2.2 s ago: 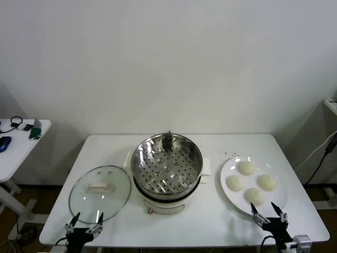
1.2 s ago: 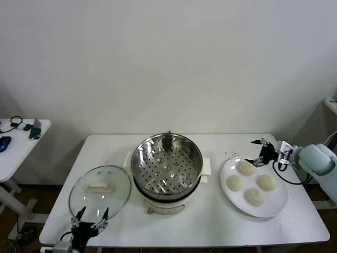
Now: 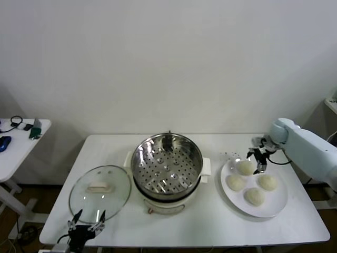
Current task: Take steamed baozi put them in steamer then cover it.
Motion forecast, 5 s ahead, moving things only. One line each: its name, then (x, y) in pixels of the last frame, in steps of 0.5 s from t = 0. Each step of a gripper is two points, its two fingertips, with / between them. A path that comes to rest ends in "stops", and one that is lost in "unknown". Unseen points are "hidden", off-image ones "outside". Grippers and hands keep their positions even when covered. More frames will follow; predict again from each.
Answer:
white baozi: (246, 168) (245, 162) (243, 155) (208, 125) (173, 142) (167, 152) stops
robot's left gripper: (82, 211)/(104, 211) (80, 212)/(103, 212) (82, 211)/(104, 211) (81, 209)/(103, 209) (79, 206)/(102, 206) (80, 207)/(102, 207) (79, 206)/(102, 206) (81, 203)/(104, 204) (82, 201)/(104, 202) (80, 204)/(103, 204) (80, 204)/(103, 204)
robot's right gripper: (247, 159)/(253, 175) (244, 160)/(249, 174) (234, 139)/(241, 153) (184, 121)/(200, 131) (162, 146)/(179, 149) (160, 153)/(176, 155) (164, 140)/(184, 145) (222, 134)/(238, 150) (242, 164)/(250, 183) (237, 172)/(242, 190) (234, 176)/(237, 190)

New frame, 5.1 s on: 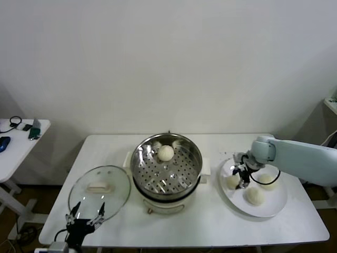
white baozi: (234, 182) (202, 166) (170, 150) (160, 152) (154, 158) (149, 164) stops
white baozi: (255, 197) (255, 197) (255, 197) (255, 197) (255, 197) (255, 197) (255, 197) (256, 196) (255, 192) (233, 155) (191, 147)
robot's left gripper: (80, 203)/(103, 204) (81, 200)/(104, 201) (78, 199)/(102, 199) (79, 200)/(102, 200) (80, 199)/(104, 199) (83, 198)/(107, 199) (85, 199)/(109, 199) (84, 202)/(107, 202) (83, 201)/(106, 201) (84, 201)/(107, 202) (81, 201)/(105, 202)
robot's right gripper: (234, 173)/(237, 187) (216, 129)/(220, 143) (165, 141)/(169, 156) (150, 156)/(154, 171) (151, 153)/(157, 171) (220, 142)/(230, 161) (252, 176)/(260, 197) (257, 185)/(263, 206) (254, 188)/(258, 204) (234, 139)/(243, 154) (173, 140)/(190, 150)

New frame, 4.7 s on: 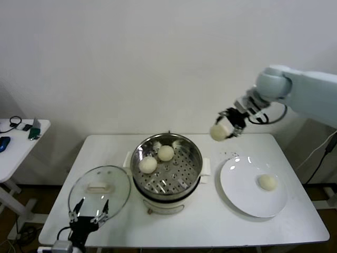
white baozi: (220, 132) (172, 156) (166, 179) (164, 182) stops
white baozi: (267, 182) (267, 182) (267, 182) (267, 182) (267, 182) (267, 182) (267, 182) (267, 181) (240, 135) (190, 145) (182, 164)
robot's right gripper: (207, 123)/(218, 138) (163, 158)/(182, 165) (159, 180)/(177, 183) (164, 161)/(185, 168) (238, 137)/(254, 153) (268, 166)/(279, 185) (267, 173)/(275, 191) (266, 175)/(271, 188) (234, 129)/(239, 142) (187, 142)/(194, 157) (181, 159)/(188, 173)

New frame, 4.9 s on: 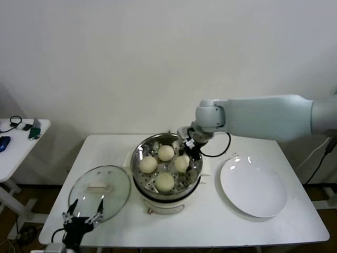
glass lid with cream handle: (100, 194) (100, 194) (100, 194) (100, 194) (100, 194) (100, 194) (100, 194) (100, 194) (100, 194) (96, 183) (91, 170)
robot's left gripper: (77, 201)/(102, 201) (77, 200)/(101, 199) (77, 196)/(101, 196) (79, 189)/(103, 190) (76, 187)/(100, 191) (70, 186)/(90, 196) (82, 181)/(92, 192) (88, 182)/(94, 193) (90, 176)/(95, 185) (92, 180)/(94, 183) (84, 175)/(84, 176)
robot's right gripper: (182, 158)/(189, 173) (178, 154)/(187, 173) (188, 117)/(190, 137) (235, 94)/(221, 109) (259, 121)/(240, 128) (272, 185)/(252, 186) (266, 207)/(246, 207) (266, 211)/(245, 210) (266, 215)/(245, 213) stops

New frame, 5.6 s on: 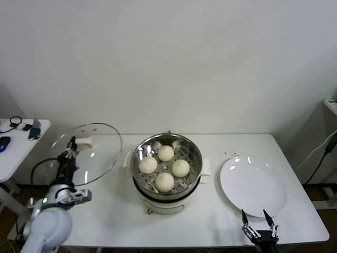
glass lid with cream handle: (85, 154) (124, 155) (156, 159) (169, 162) (168, 163) stops
robot's left gripper: (72, 139)/(73, 141) (115, 140)/(116, 141) (146, 140)/(146, 141) (163, 143)/(164, 145) (159, 147)/(159, 148) (160, 146)/(160, 148) (160, 147)/(160, 148) (160, 147)/(160, 149) (160, 147)/(160, 151) (155, 144)/(160, 156) (133, 151)/(150, 164)
robot's right gripper: (265, 211)/(243, 210) (264, 208)/(242, 207) (267, 209)/(246, 208) (269, 209)/(247, 208) (270, 210)/(249, 209) (269, 212)/(248, 211) (269, 213)/(248, 212) (269, 213)/(247, 212) (268, 212)/(247, 211) (269, 210)/(247, 208) (270, 203)/(249, 202)

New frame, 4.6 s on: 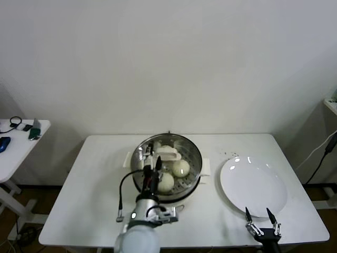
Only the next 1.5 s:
robot's left gripper: (152, 143)/(159, 157) (120, 153)/(140, 164) (81, 180)/(106, 184) (81, 195)/(105, 196)
robot's right gripper: (269, 209)/(247, 208) (271, 200)/(249, 199) (270, 193)/(248, 192) (271, 193)/(249, 192)

